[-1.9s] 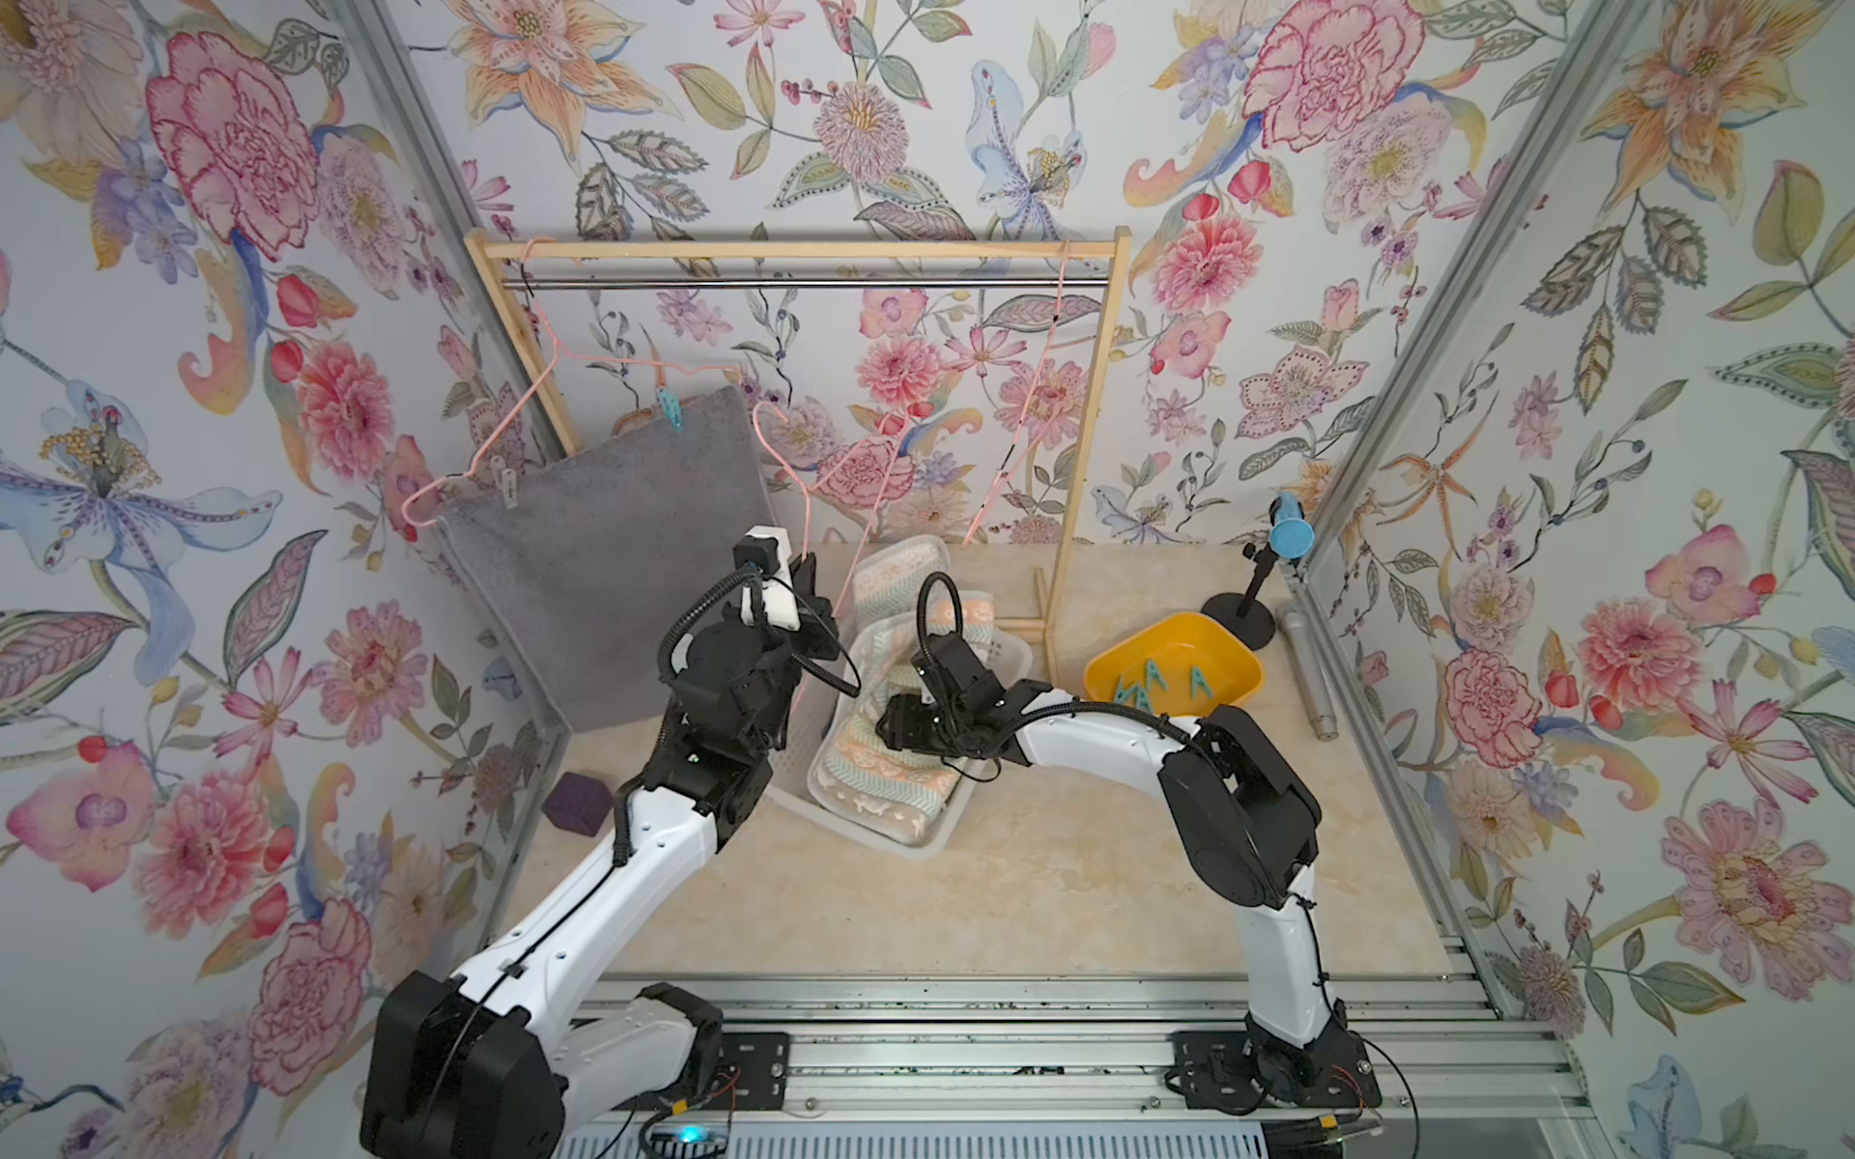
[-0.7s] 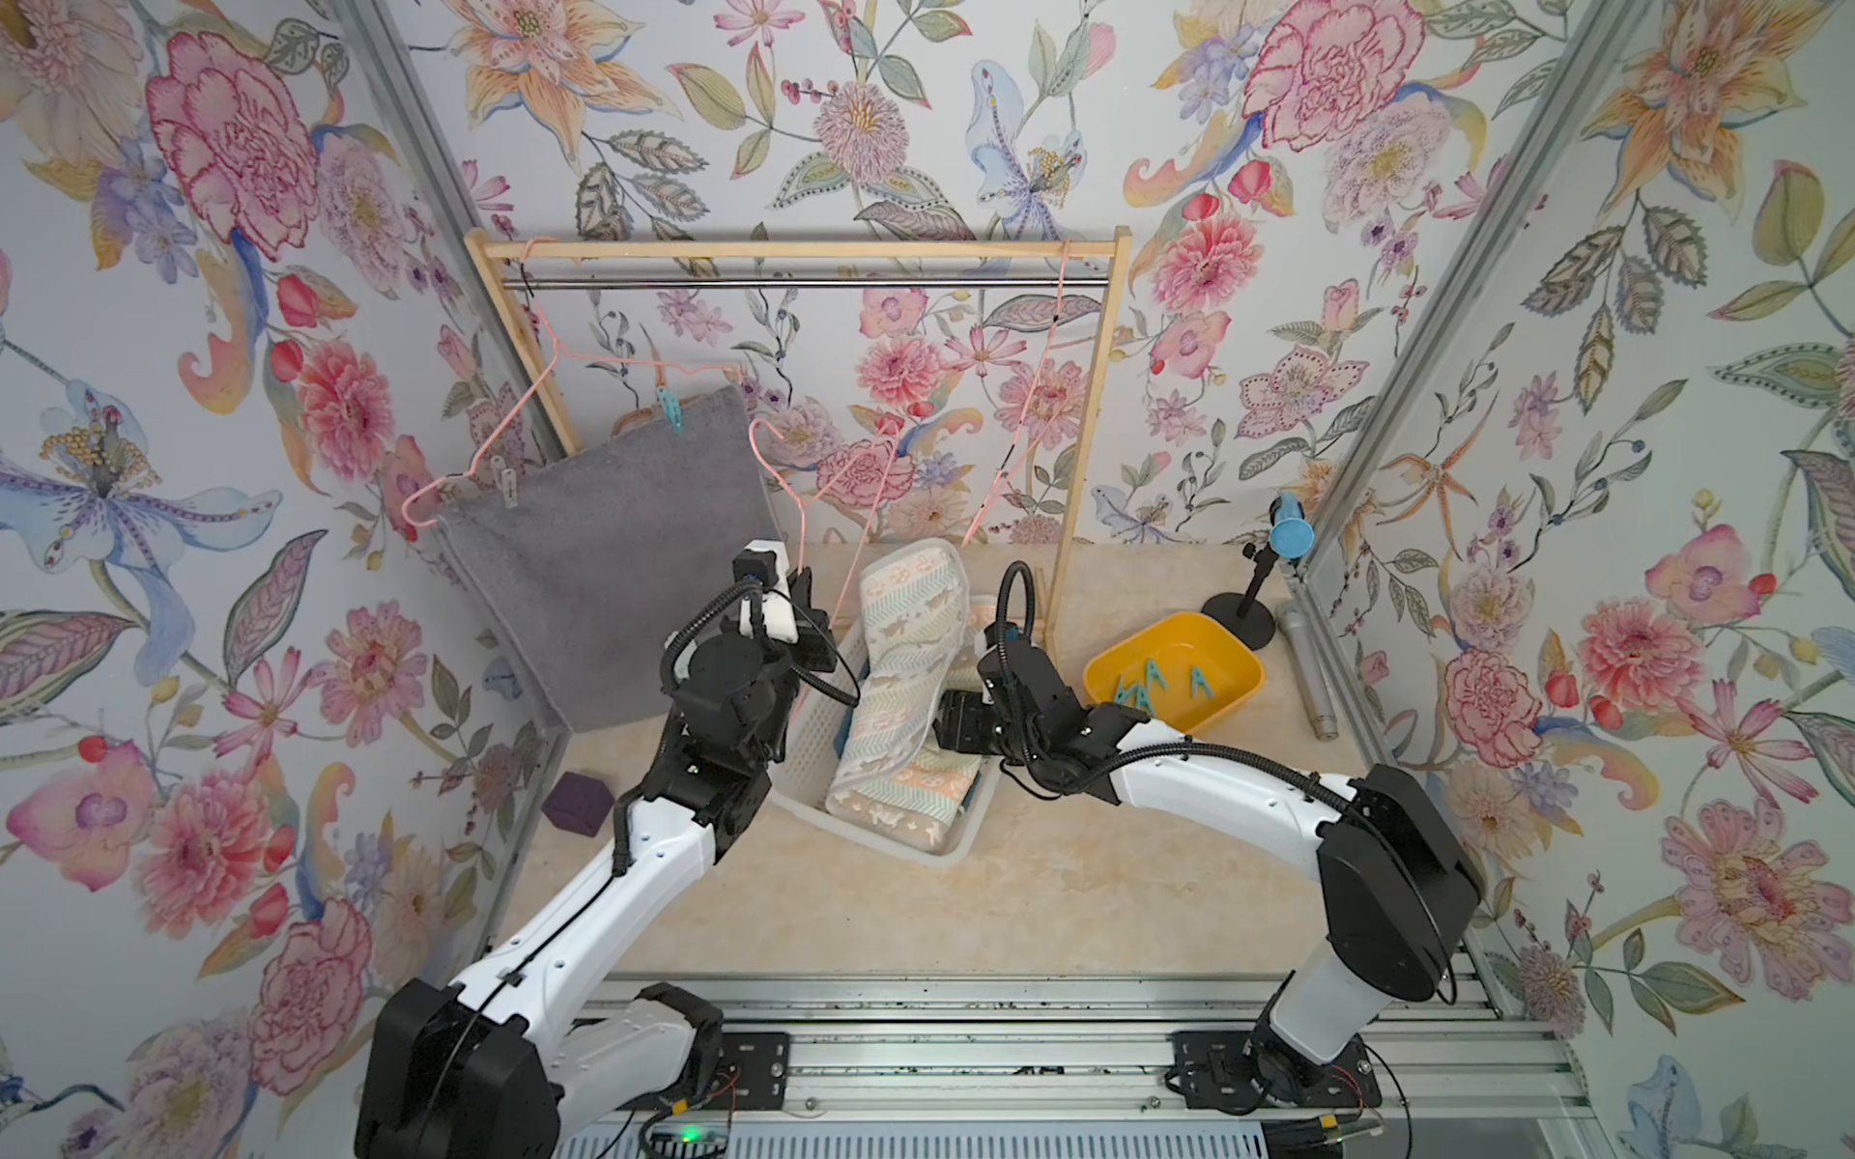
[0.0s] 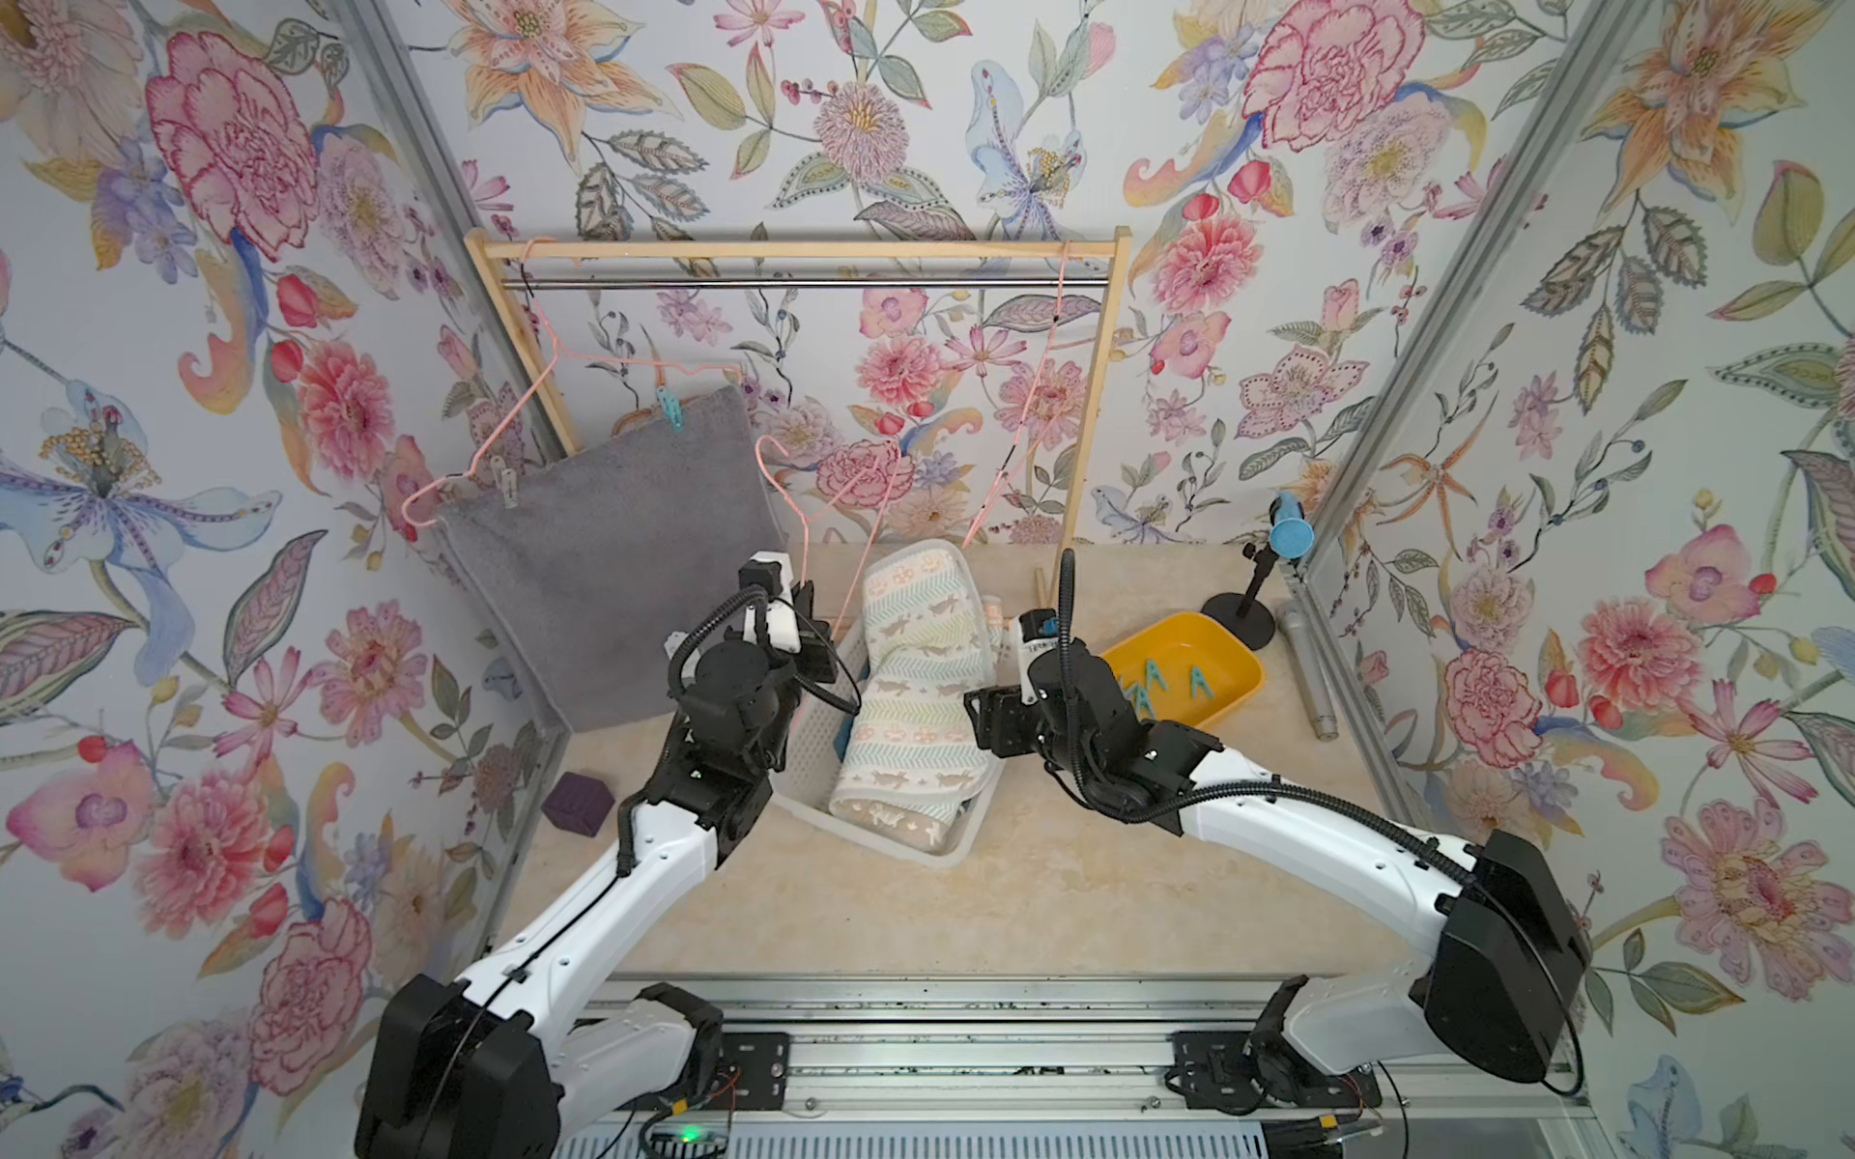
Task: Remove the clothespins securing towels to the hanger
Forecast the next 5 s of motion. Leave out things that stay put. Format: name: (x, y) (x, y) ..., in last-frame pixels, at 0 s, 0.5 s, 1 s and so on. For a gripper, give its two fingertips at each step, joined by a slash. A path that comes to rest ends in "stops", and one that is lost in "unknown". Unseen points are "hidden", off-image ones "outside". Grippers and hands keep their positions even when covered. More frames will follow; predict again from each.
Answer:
bare pink hanger: (829, 539) (849, 494) (869, 450) (889, 403) (910, 353) (939, 333) (969, 342) (1000, 371) (980, 411) (965, 406) (987, 409)
robot's left gripper: (810, 586)/(812, 586) (816, 585)/(818, 585) (821, 508)/(823, 508) (843, 443)/(845, 444) (871, 378)/(873, 379) (902, 356)/(904, 357) (966, 383)/(968, 384) (979, 391)/(983, 393) (818, 301)/(892, 331) (590, 368)/(673, 374) (490, 380)/(582, 382)
robot's right gripper: (966, 699)/(1014, 693) (865, 766)/(907, 749) (863, 790)/(904, 772) (926, 751)/(966, 725) (964, 735)/(1007, 703) (972, 744)/(1017, 713) (977, 738)/(1022, 707) (975, 737)/(1023, 704) (944, 724)/(994, 686) (919, 735)/(963, 692) (916, 749)/(956, 700)

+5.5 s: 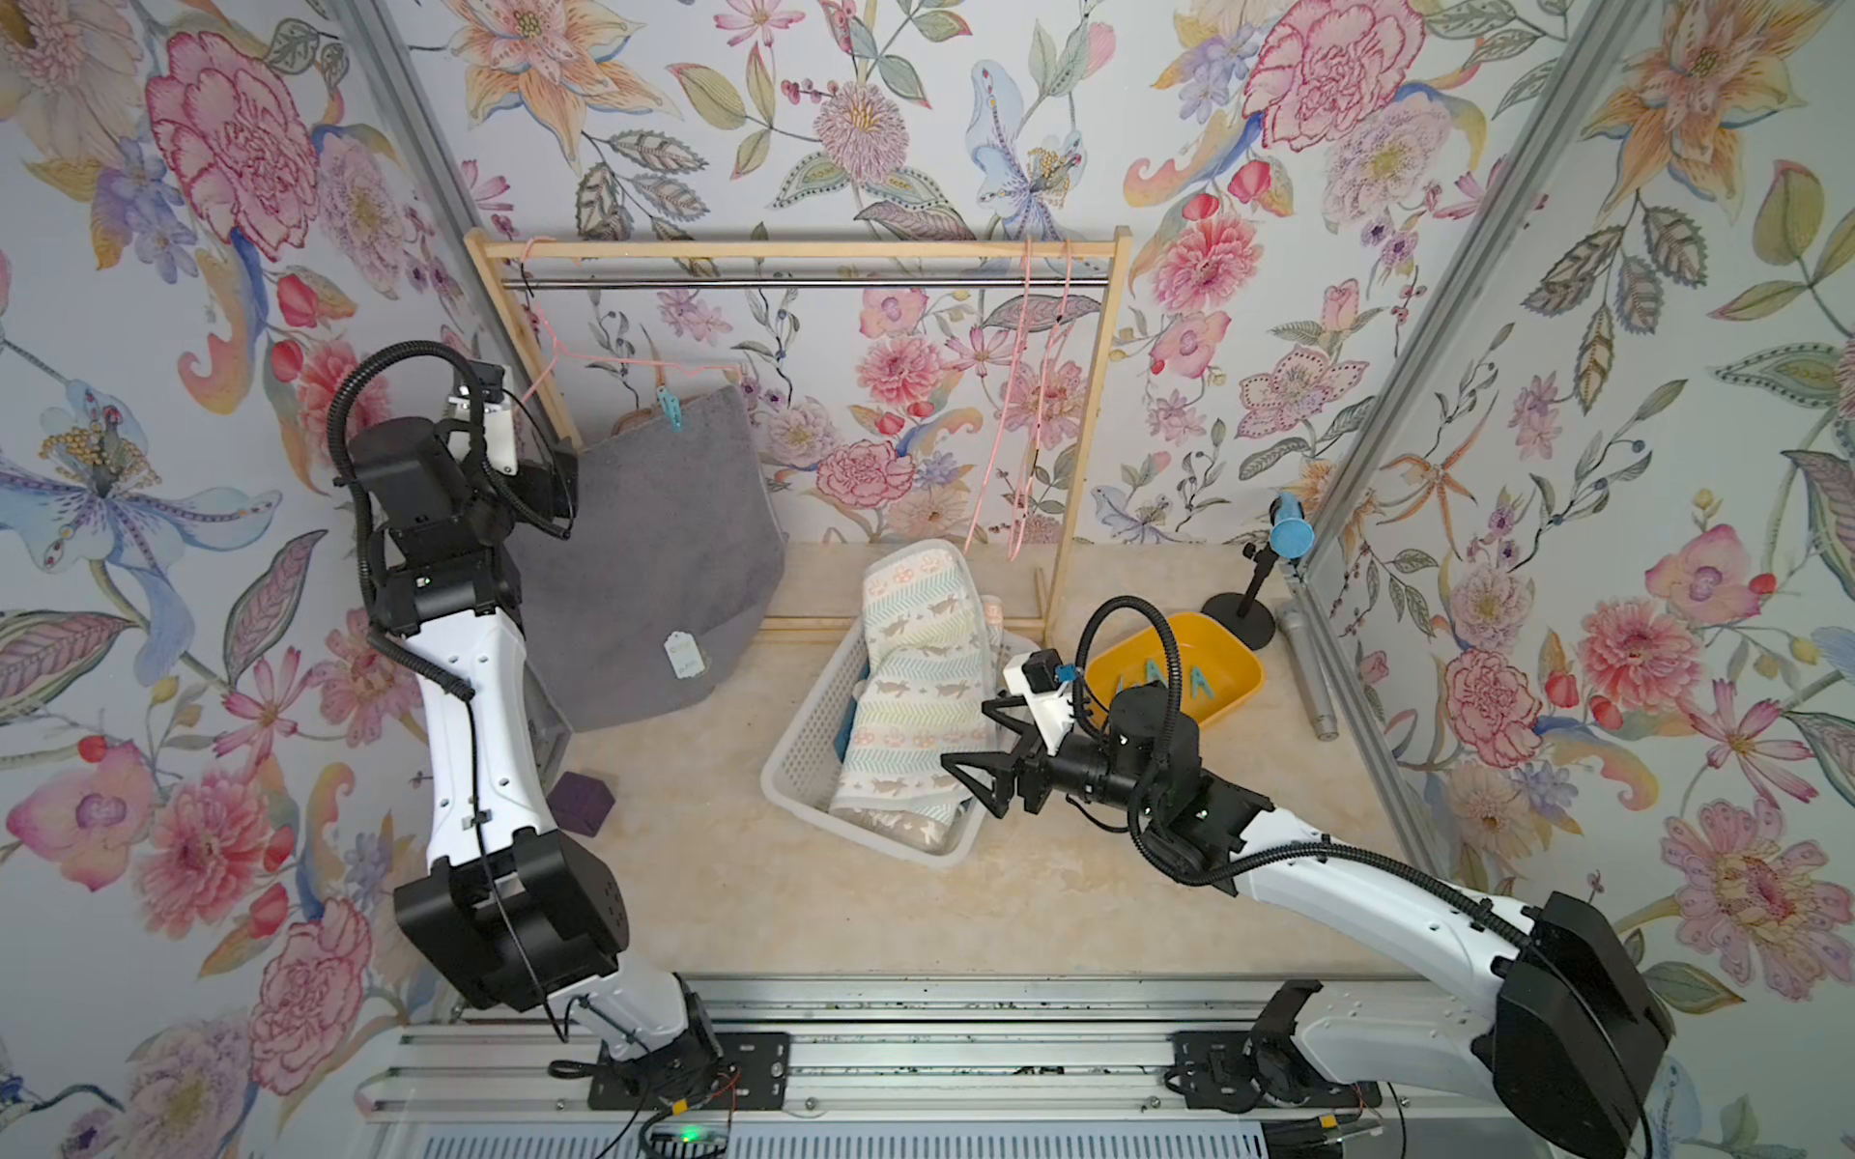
gray towel: (614, 556) (614, 556) (616, 556) (619, 557) (624, 560) (629, 562) (632, 562) (632, 562) (649, 560) (664, 553) (664, 553)
robot's left gripper: (467, 431)/(562, 436) (447, 427)/(550, 436) (476, 434)/(571, 449) (526, 435)/(610, 459) (537, 415)/(613, 444) (519, 414)/(602, 441) (422, 447)/(521, 457) (426, 460)/(521, 468) (469, 473)/(554, 486) (501, 479)/(562, 491) (519, 479)/(571, 492)

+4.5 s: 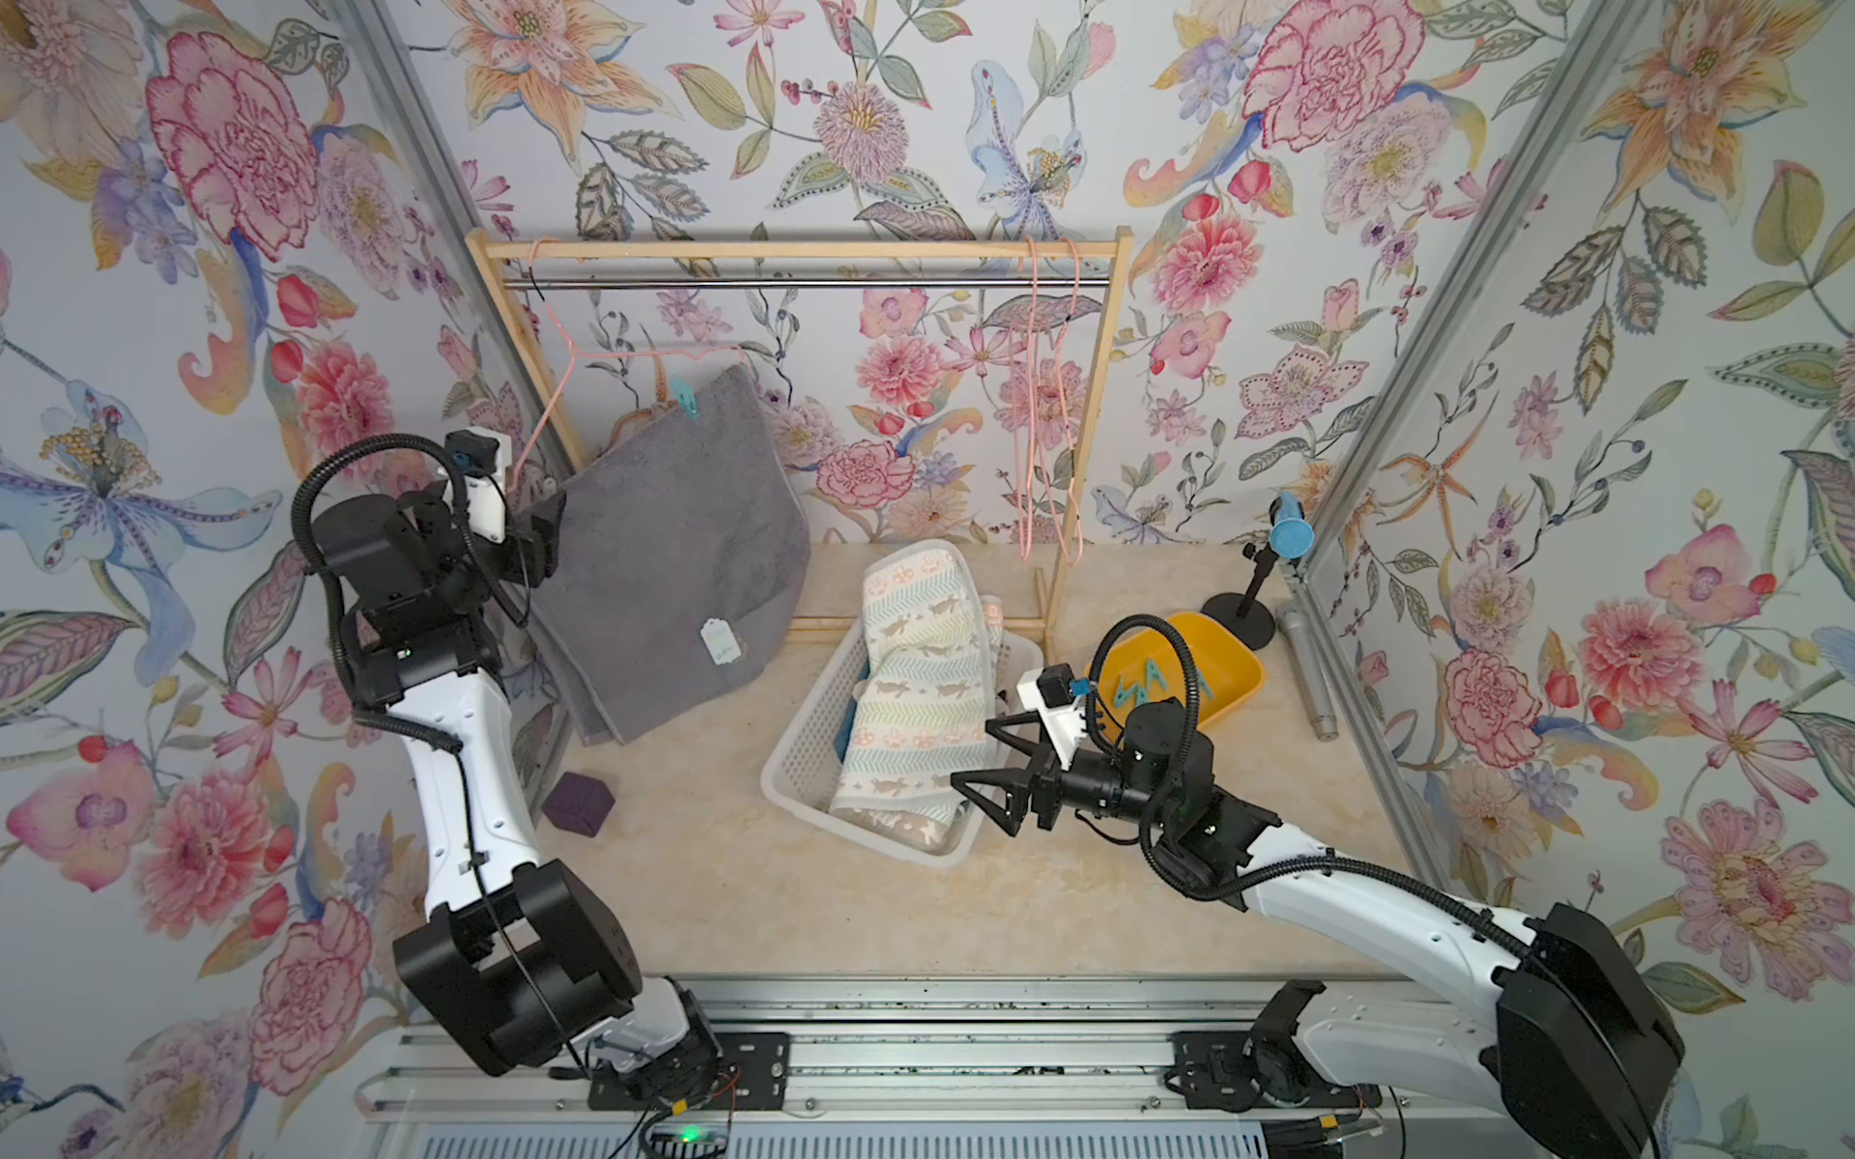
bare pink hanger: (1026, 411) (1020, 411) (1012, 411) (1007, 411) (999, 411) (987, 409) stops
robot's left gripper: (501, 479)/(562, 491) (519, 479)/(571, 492) (511, 441)/(571, 457) (451, 397)/(536, 415) (494, 426)/(564, 442) (571, 445)/(625, 463) (576, 450)/(629, 470) (580, 445)/(628, 462) (574, 464)/(609, 471) (528, 448)/(575, 456) (499, 455)/(550, 461)

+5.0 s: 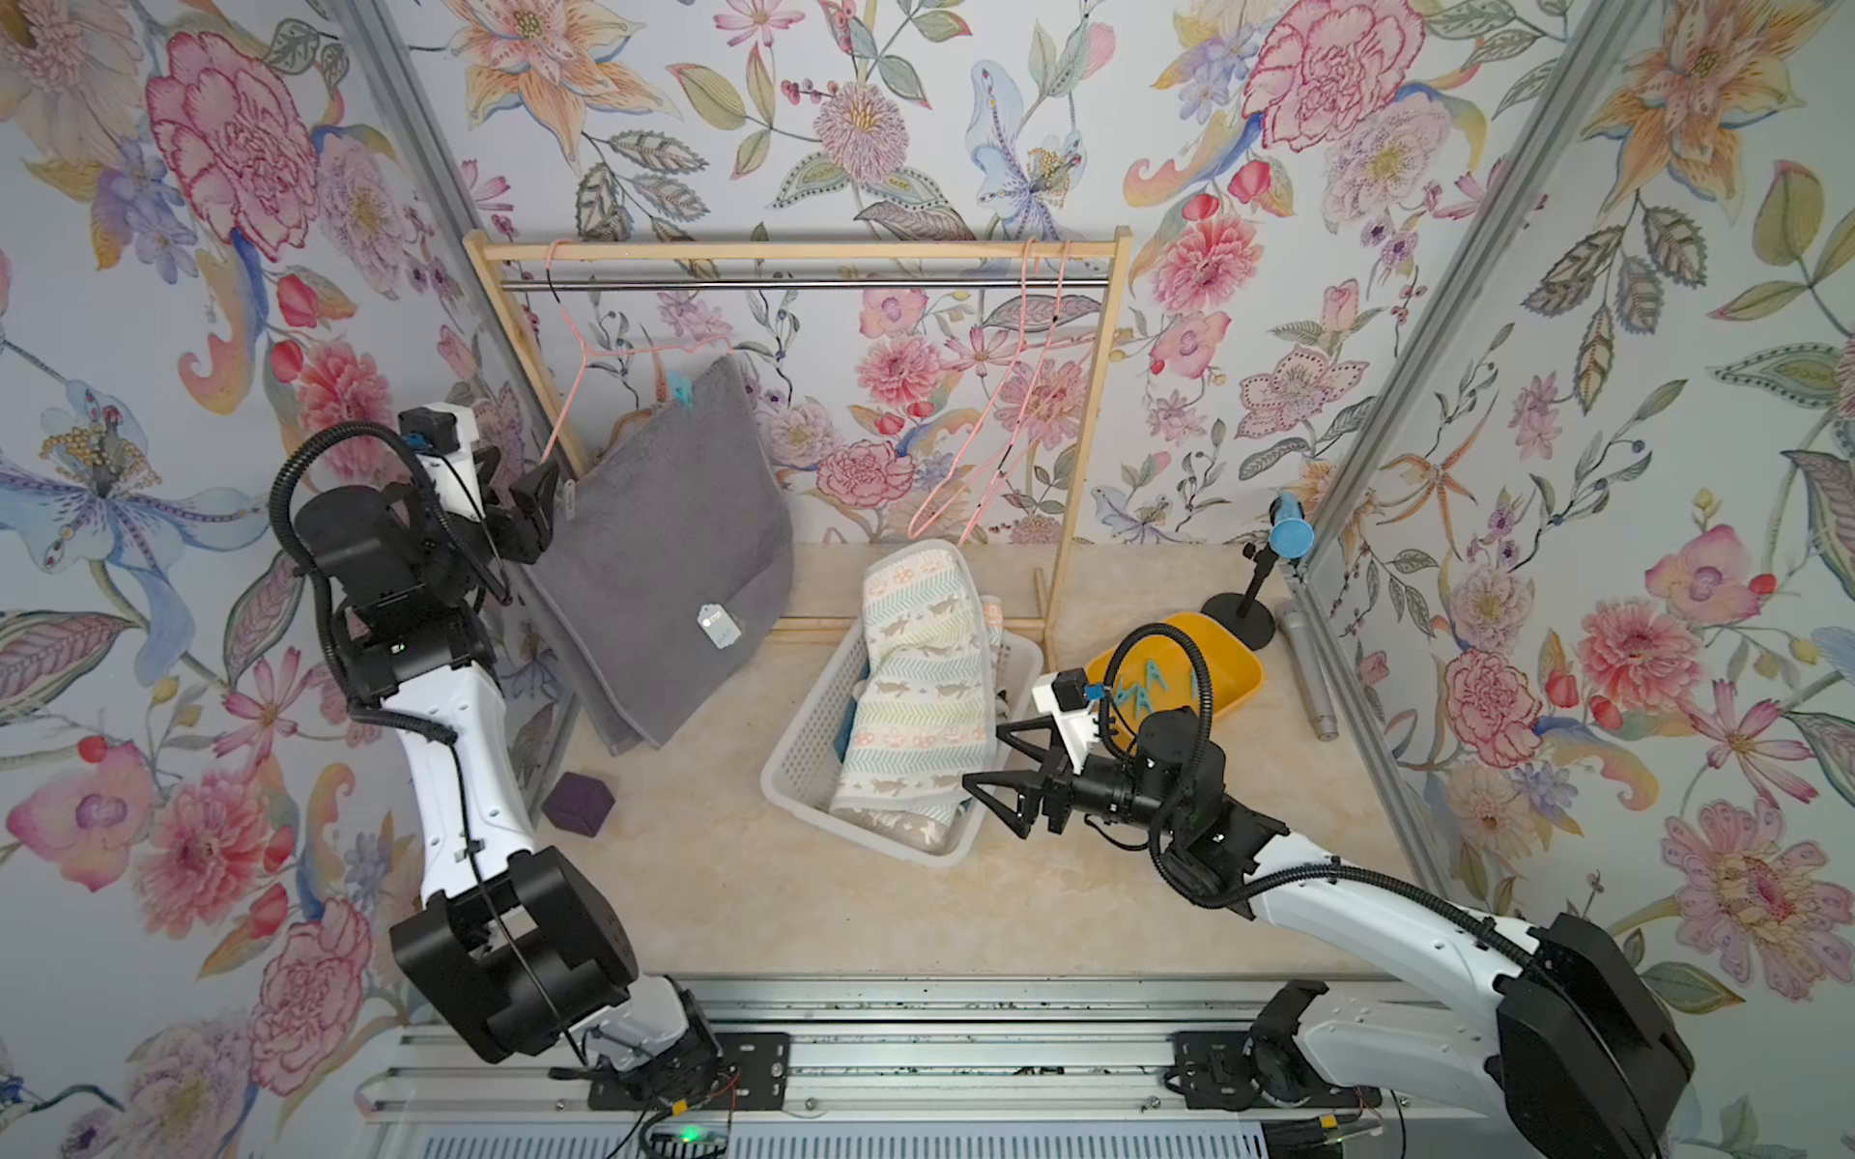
pink hanger with clothespins: (606, 400) (606, 400) (612, 397) (614, 397) (614, 395) (617, 389) (608, 367) (602, 343) (628, 346) (650, 355) (672, 366)
gray towel: (664, 551) (664, 551) (675, 548) (680, 548) (681, 545) (679, 542) (666, 523) (658, 504) (687, 516) (710, 529) (729, 540)
teal clothespin: (681, 391) (681, 391) (687, 388) (690, 386) (687, 385) (682, 381) (673, 353) (669, 323) (694, 328) (718, 337) (741, 347)
gray clothespin: (568, 498) (568, 498) (580, 498) (582, 498) (585, 496) (590, 491) (581, 470) (574, 449) (605, 461) (629, 479) (648, 500)
robot's left gripper: (499, 455)/(550, 461) (519, 472)/(554, 476) (535, 481)/(554, 483) (543, 491)/(560, 493) (552, 489)/(562, 491) (566, 485)/(567, 485) (558, 471)/(560, 471) (543, 444)/(544, 445) (574, 469)/(576, 469) (611, 483)/(612, 484) (643, 495)/(644, 495)
robot's right gripper: (965, 779)/(997, 733) (965, 779)/(997, 733) (965, 779)/(997, 733) (966, 777)/(998, 732) (966, 777)/(998, 732) (965, 777)/(997, 732) (965, 777)/(997, 733) (965, 777)/(997, 733) (963, 781)/(993, 736) (968, 775)/(1003, 731) (1009, 745)/(1051, 717)

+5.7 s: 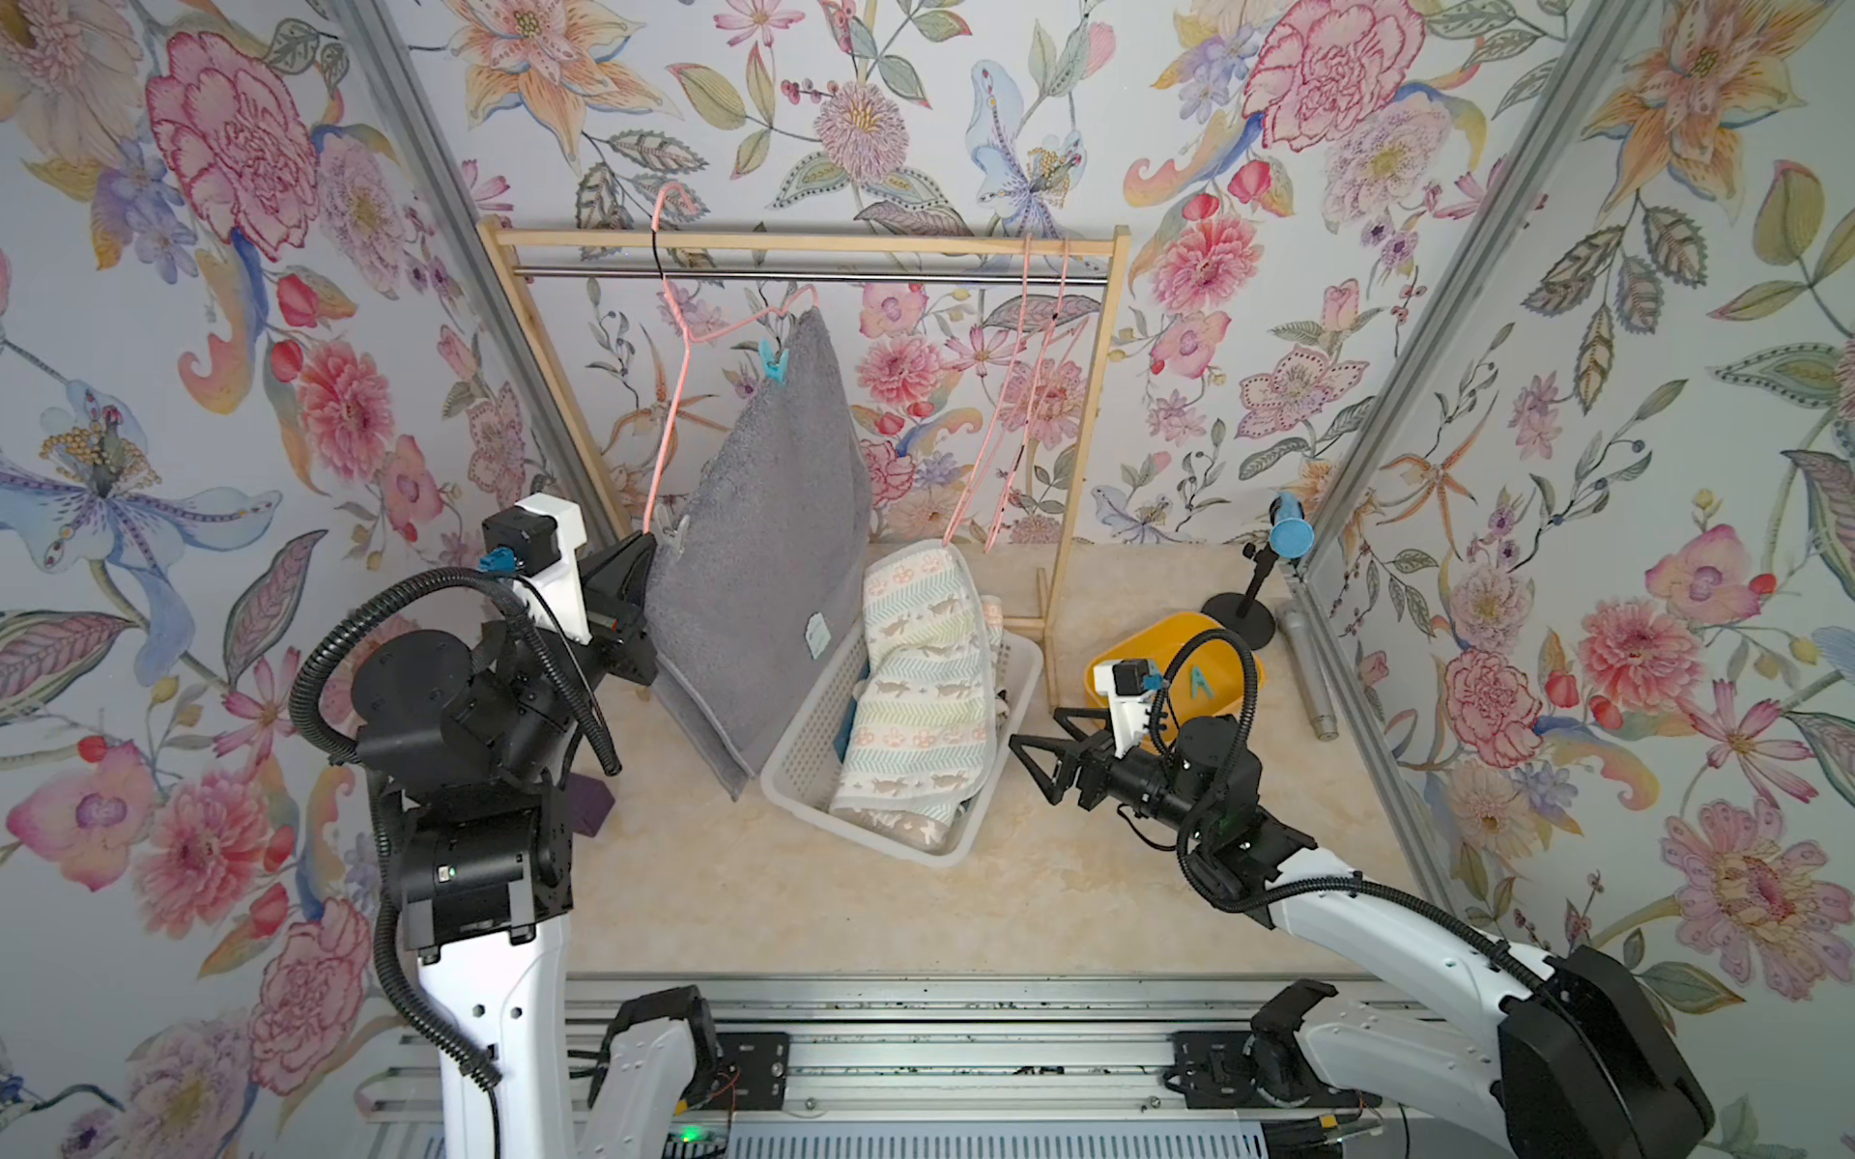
pink hanger with clothespins: (701, 382) (704, 385) (710, 342) (733, 391) (787, 465) (841, 539) (882, 595) (909, 633) (914, 644) (919, 658) (924, 665)
gray towel: (756, 556) (754, 562) (777, 524) (797, 562) (841, 608) (884, 655) (900, 671) (910, 681) stops
teal clothespin: (774, 362) (780, 365) (794, 319) (817, 371) (849, 446) (881, 522) (926, 572) (958, 607) (969, 620) (977, 631) (982, 638)
gray clothespin: (675, 530) (678, 536) (678, 516) (704, 556) (758, 597) (812, 637) (853, 692) (880, 729) (883, 740) (886, 750) (889, 755)
robot's left gripper: (651, 538)/(652, 538) (652, 545)/(654, 545) (649, 528)/(651, 529) (674, 568)/(675, 568) (747, 592)/(748, 593) (793, 642)/(794, 642) (858, 710)/(859, 711) (869, 739)/(870, 739) (877, 753)/(878, 753) (876, 775)/(876, 775) (875, 779)/(876, 779)
robot's right gripper: (1012, 739)/(1054, 715) (1011, 739)/(1053, 715) (1011, 740)/(1053, 716) (1011, 741)/(1053, 716) (1010, 741)/(1052, 717) (1005, 746)/(1048, 724) (993, 728)/(1037, 707) (959, 709)/(1006, 695) (959, 658)/(1009, 671) (963, 629)/(1003, 650) (965, 627)/(997, 649)

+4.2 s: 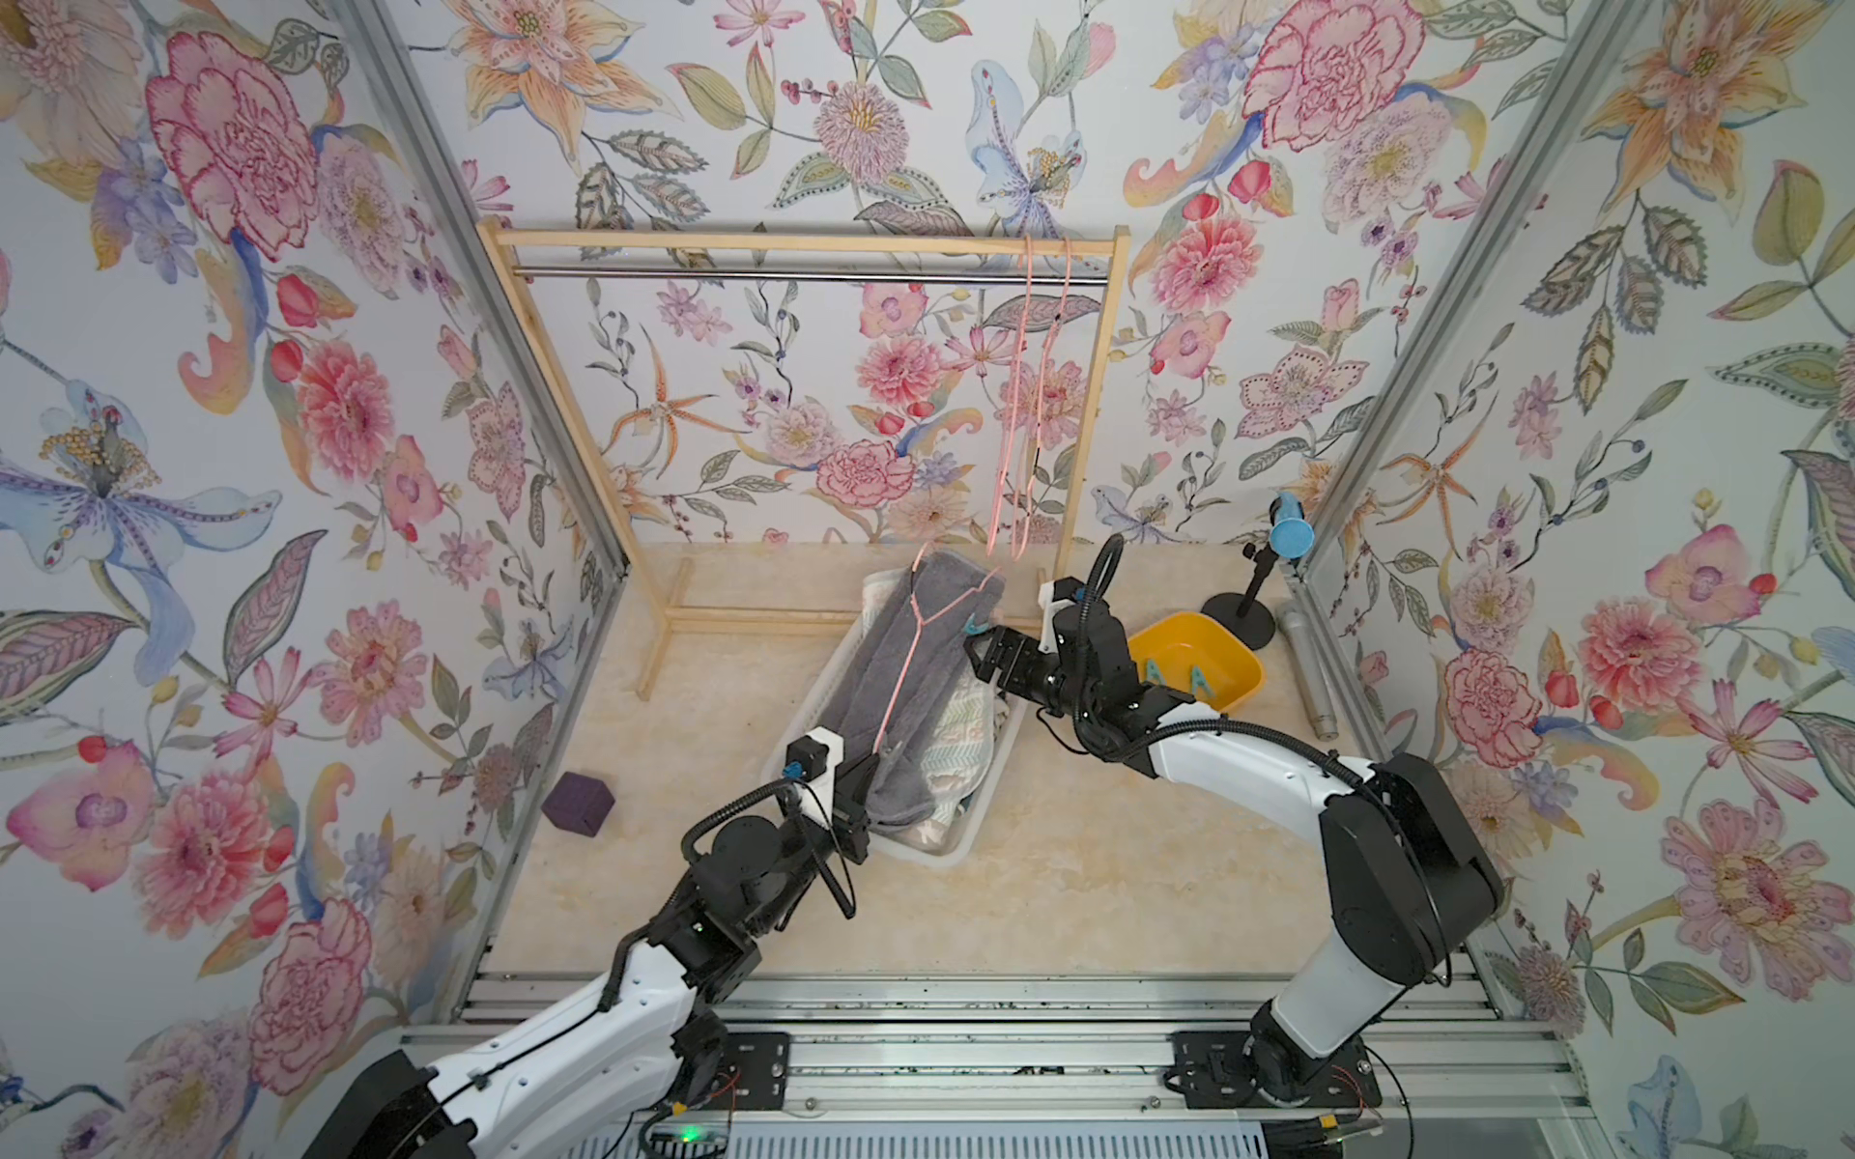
teal clothespin: (974, 626) (980, 635) (984, 641) (988, 647) (992, 652) stops
robot's right gripper: (966, 643)/(1012, 662) (960, 627)/(999, 649) (972, 624)/(998, 646) (971, 643)/(987, 661) (979, 645)/(991, 661) (985, 653)/(991, 661) (994, 653)/(1000, 661) (1007, 656)/(1013, 663) (1011, 647)/(1016, 654) (991, 648)/(1009, 669) (994, 654)/(1009, 672)

